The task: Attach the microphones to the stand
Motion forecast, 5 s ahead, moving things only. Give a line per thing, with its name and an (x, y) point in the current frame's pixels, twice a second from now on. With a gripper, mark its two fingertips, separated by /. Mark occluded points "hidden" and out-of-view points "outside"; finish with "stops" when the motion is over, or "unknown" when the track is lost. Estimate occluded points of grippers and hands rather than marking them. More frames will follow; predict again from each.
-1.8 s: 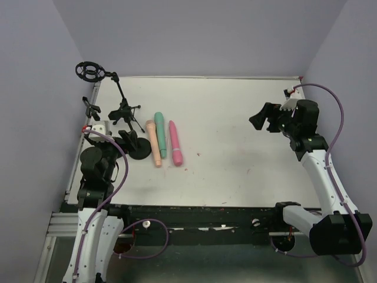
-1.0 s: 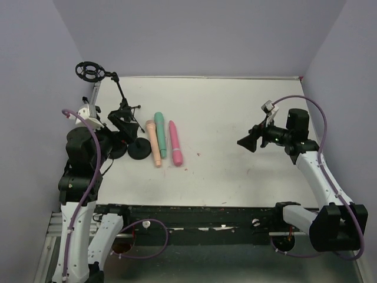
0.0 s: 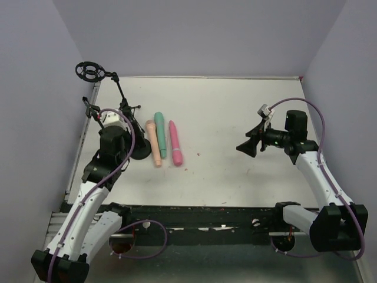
black round-base microphone stand: (134, 137) (134, 137) (144, 134) (153, 131) (177, 132) (214, 137) stops
green microphone: (161, 134) (161, 134) (164, 134) (167, 133) stops
robot's left gripper: (123, 138)/(143, 133) (126, 129)/(141, 126) (133, 119)/(134, 119) (133, 114)/(134, 114) (190, 118)/(191, 119) (228, 124)/(229, 125) (220, 126)/(229, 135) (190, 128)/(206, 140) (149, 136)/(167, 134) (149, 147)/(165, 141) (153, 149)/(162, 146)
robot's right gripper: (237, 147)/(246, 135) (236, 147)/(245, 135) (236, 148)/(245, 135) (236, 148)/(245, 135) (237, 148)/(247, 137) (244, 143)/(256, 135) stops

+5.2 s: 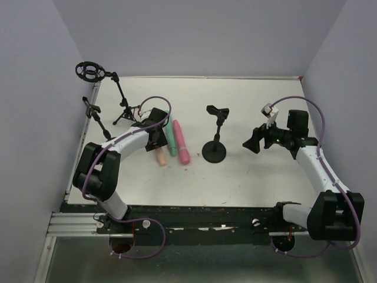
peach microphone: (157, 142) (157, 142) (156, 141) (153, 133) (164, 114) (204, 100) (245, 95) (266, 93) (269, 96) (269, 102) (269, 105)
robot's left gripper: (154, 148)/(163, 144) (158, 158)/(167, 154) (160, 157)/(165, 154) (154, 151)/(160, 149) (165, 136)/(171, 137) (212, 111)/(217, 117) (252, 117)/(257, 122) (261, 118)/(266, 123) (254, 119)/(265, 131) (233, 96)/(242, 113) (259, 99)/(270, 108)
robot's right gripper: (243, 144)/(255, 134) (244, 143)/(256, 132) (244, 143)/(256, 133) (244, 143)/(256, 133) (249, 128)/(261, 116) (252, 115)/(257, 98) (259, 114)/(257, 95) (256, 112)/(253, 101) (255, 111)/(253, 106) (253, 119)/(252, 113) (253, 122)/(252, 115)

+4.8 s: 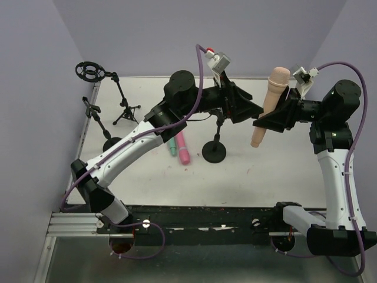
peach microphone: (269, 105) (268, 106) (268, 106) (263, 110) (219, 119) (186, 143) (174, 154) stops
black round-base microphone stand: (216, 139) (216, 139) (216, 139) (216, 139) (216, 139) (216, 139) (216, 139) (216, 139) (217, 145) (218, 154) (221, 156)
robot's left gripper: (252, 96)/(262, 108) (265, 96)/(274, 106) (274, 93)/(280, 100) (274, 97)/(278, 102) (229, 102)/(232, 110) (186, 136)/(190, 144) (178, 145)/(182, 152) (179, 144)/(184, 151) (180, 143)/(185, 150) (179, 145)/(184, 152) (181, 146)/(185, 153)
robot's right gripper: (253, 121)/(252, 114) (253, 122)/(252, 116) (253, 122)/(251, 116) (253, 126)/(251, 114) (252, 127)/(251, 113) (239, 131)/(243, 112) (226, 144)/(230, 125) (215, 136)/(219, 120) (215, 130)/(215, 128) (217, 144)/(217, 142) (223, 157)/(223, 141)

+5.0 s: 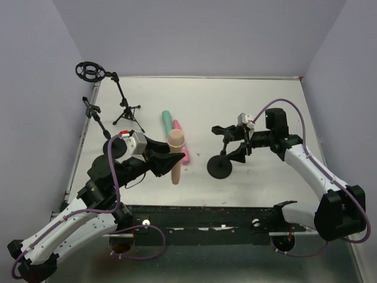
peach microphone: (176, 154) (184, 149) (191, 139) (199, 128) (203, 121) (206, 118) (209, 118) (214, 119) (215, 122) (214, 125) (214, 127)
robot's left gripper: (181, 146)/(185, 153) (188, 141)/(193, 149) (197, 127)/(201, 135) (205, 116)/(210, 124) (206, 111)/(211, 119) (212, 109)/(216, 116) (214, 109)/(218, 116) (221, 110)/(224, 117) (221, 117)/(224, 124) stops
robot's right gripper: (224, 157)/(223, 140) (233, 146)/(235, 124) (230, 142)/(230, 122) (228, 140)/(228, 130) (229, 146)/(228, 128) (228, 144)/(226, 130) (227, 142)/(227, 134) (227, 142)/(227, 134) (226, 143)/(226, 136) stops

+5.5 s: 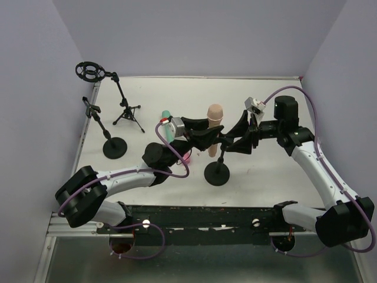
peach microphone: (214, 129) (213, 130) (213, 130) (213, 129) (243, 96) (278, 69) (296, 62) stops
black round-base microphone stand: (219, 163) (219, 163) (219, 163) (218, 162) (241, 135) (269, 111) (283, 103) stops
robot's left gripper: (218, 118)/(223, 124) (210, 118)/(221, 132) (182, 129)/(196, 145) (162, 151)/(176, 161) (163, 151)/(178, 160) (161, 152)/(176, 162) (160, 154)/(176, 164) (157, 152)/(173, 162) (134, 128)/(156, 132) (91, 108)/(114, 98) (81, 108)/(96, 97)
robot's right gripper: (226, 149)/(224, 136) (227, 155)/(224, 137) (227, 166)/(224, 146) (219, 160)/(218, 149) (226, 139)/(226, 137) (283, 93)/(285, 92) (279, 99)/(290, 95) (285, 111)/(303, 105) (268, 137)/(279, 129) (265, 141)/(276, 133) (265, 142)/(277, 132)

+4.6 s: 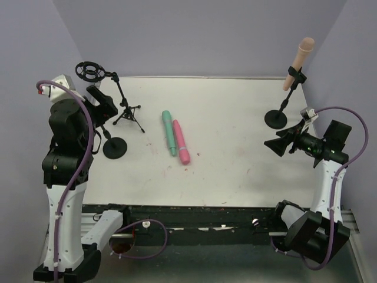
black round-base microphone stand: (107, 133) (107, 133) (108, 133) (114, 133) (119, 132) (166, 127) (212, 126) (211, 136) stops
robot's left gripper: (89, 108)/(110, 97) (81, 108)/(95, 97) (84, 102)/(93, 96) (86, 102)/(89, 100) (103, 111)/(107, 111) (163, 105)/(166, 108) (223, 103)/(225, 107) (226, 115)/(227, 119) (224, 100)/(233, 118) (167, 107)/(185, 118) (165, 130)/(180, 128)

